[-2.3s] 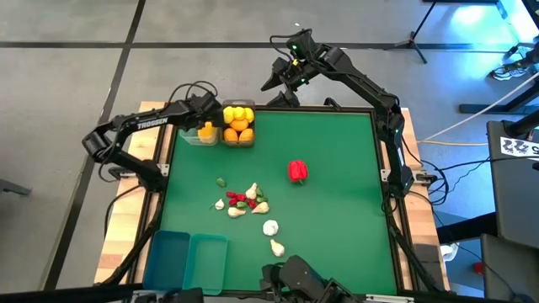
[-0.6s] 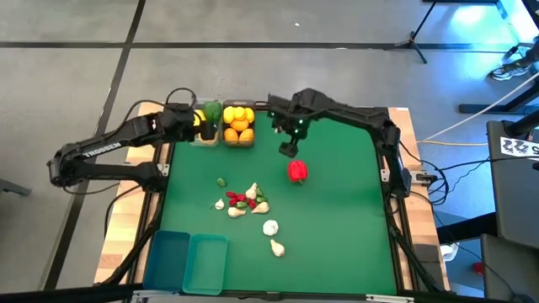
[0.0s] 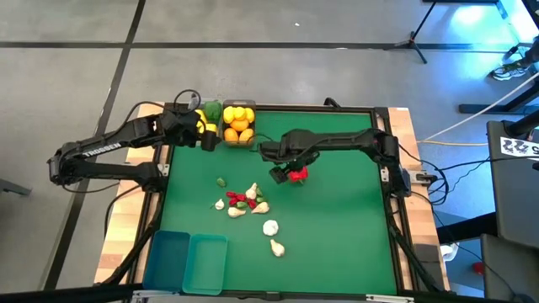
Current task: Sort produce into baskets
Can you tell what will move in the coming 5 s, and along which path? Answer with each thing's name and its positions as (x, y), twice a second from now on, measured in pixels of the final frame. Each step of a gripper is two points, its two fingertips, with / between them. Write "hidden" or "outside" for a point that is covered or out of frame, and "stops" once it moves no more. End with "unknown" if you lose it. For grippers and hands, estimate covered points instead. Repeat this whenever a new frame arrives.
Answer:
red bell pepper: (297, 171) (297, 172) (297, 173) (286, 151) (274, 128) (259, 112) (254, 113) (252, 113) (250, 113) (248, 111) (242, 111)
robot's left gripper: (206, 136)/(221, 139) (206, 135)/(221, 139) (206, 134)/(221, 138) (207, 133)/(222, 137) (225, 123)/(234, 127) (238, 108)/(237, 116) (247, 111)/(246, 121) (252, 110)/(250, 120) (252, 111)/(251, 120) (251, 109)/(250, 118) (236, 107)/(243, 113)
robot's right gripper: (285, 175)/(302, 165) (285, 171)/(303, 162) (288, 178)/(304, 170) (288, 173)/(298, 168) (272, 135)/(281, 130) (259, 117)/(266, 110) (255, 117)/(261, 110) (252, 120)/(258, 112) (252, 121)/(259, 112) (256, 129)/(265, 115) (268, 136)/(278, 121)

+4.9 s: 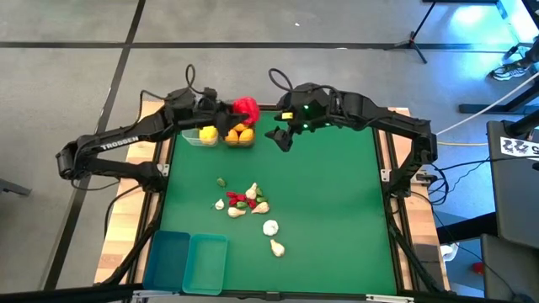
red bell pepper: (246, 110) (229, 113) (212, 115) (200, 118) (196, 122) (193, 126) stops
robot's left gripper: (244, 108)/(249, 115) (195, 115)/(211, 117) (194, 114)/(211, 117) (195, 117)/(212, 121) (189, 119)/(207, 123) (184, 116)/(203, 120) (198, 114)/(210, 120) (192, 130)/(194, 140) (192, 136)/(191, 146) (193, 135)/(196, 144) (194, 136)/(198, 145)
robot's right gripper: (265, 134)/(274, 119) (271, 136)/(280, 121) (272, 137)/(281, 122) (274, 138)/(283, 123) (274, 139)/(282, 123) (274, 139)/(282, 123) (277, 158)/(277, 140) (268, 199)/(265, 181) (262, 219)/(261, 200) (261, 239)/(262, 220) (269, 236)/(272, 220)

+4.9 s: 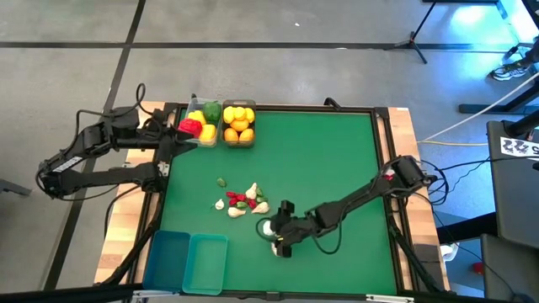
round white garlic bulb: (270, 227) (269, 226) (269, 226) (268, 226) (261, 226) (236, 231) (210, 235) (184, 239) (188, 240) stops
robot's left gripper: (194, 136)/(198, 145) (194, 135)/(198, 143) (193, 135)/(198, 144) (193, 136)/(198, 144) (193, 136)/(198, 144) (193, 135)/(198, 143) (193, 135)/(198, 143) (192, 136)/(198, 143) (197, 153)/(200, 163) (184, 187)/(186, 199) (179, 222)/(178, 241)
robot's right gripper: (266, 239)/(269, 221) (273, 233)/(275, 221) (269, 236)/(273, 218) (266, 232)/(269, 217) (261, 232)/(263, 222) (223, 219)/(224, 206) (192, 235)/(191, 221) (187, 245)/(185, 232) (190, 248)/(188, 235) (194, 247)/(192, 235) (195, 246)/(192, 234)

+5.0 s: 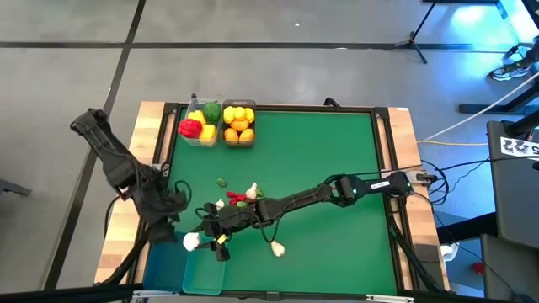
round white garlic bulb: (191, 241) (191, 240) (190, 240) (190, 238) (190, 237) (190, 236) (190, 236) (190, 235) (191, 235) (183, 240) (176, 243)
robot's left gripper: (179, 222)/(178, 241) (194, 227)/(193, 248) (189, 225)/(194, 244) (184, 229)/(191, 246) (185, 233)/(193, 251) (186, 236)/(192, 249) (188, 237)/(191, 247) (188, 237)/(192, 247) (188, 237)/(191, 246) (179, 243)/(181, 252) (165, 246)/(167, 255)
robot's right gripper: (195, 246)/(192, 234) (193, 246)/(190, 234) (192, 246)/(190, 233) (192, 243)/(190, 231) (191, 243)/(189, 230) (191, 244)/(189, 231) (191, 244)/(189, 231) (193, 243)/(191, 231) (193, 245)/(191, 230) (203, 249)/(200, 235) (208, 246)/(204, 232)

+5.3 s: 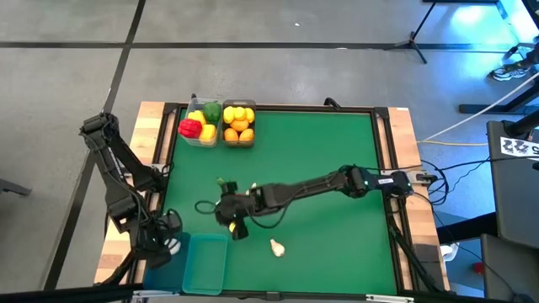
cream pointed garlic bulb: hidden hidden hidden hidden hidden (203, 195) (192, 194) (191, 194) (191, 192) (191, 190) (191, 188)
robot's left gripper: (163, 244)/(166, 257) (165, 236)/(171, 252) (167, 226)/(176, 240) (174, 223)/(183, 236) (195, 215)/(203, 227) (190, 205)/(189, 219) (194, 197)/(194, 214) (197, 190)/(200, 206) (198, 189)/(202, 205) (201, 184)/(206, 198) (202, 187)/(204, 195)
robot's right gripper: (220, 219)/(218, 205) (231, 220)/(229, 206) (233, 221)/(232, 208) (236, 219)/(236, 208) (230, 216)/(230, 210) (206, 200)/(207, 193) (190, 201)/(189, 193) (189, 199)/(188, 192) stops

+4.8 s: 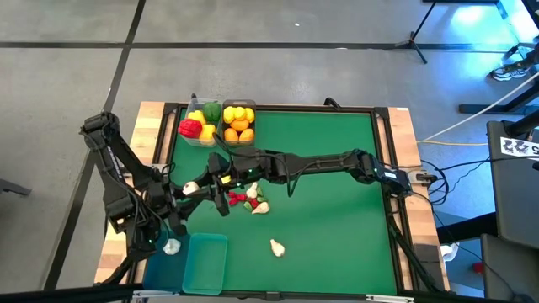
cream pointed garlic bulb: (191, 189) (191, 186) (191, 185) (188, 201) (184, 222) (180, 238) (177, 247) (173, 256) stops
robot's left gripper: (202, 186)/(205, 195) (203, 187)/(205, 192) (204, 188)/(204, 190) (204, 188)/(204, 190) (200, 198)/(201, 200) (170, 249)/(170, 251) (160, 248)/(163, 260) (174, 238)/(179, 248) (178, 233)/(184, 243) stops
robot's right gripper: (188, 196)/(188, 188) (188, 195)/(188, 187) (188, 193)/(188, 185) (189, 202)/(188, 184) (195, 194)/(194, 171) (213, 187)/(211, 163) (224, 196)/(223, 175) (213, 208)/(211, 188) (215, 210)/(214, 192) (218, 209)/(219, 193) (221, 205)/(221, 197)

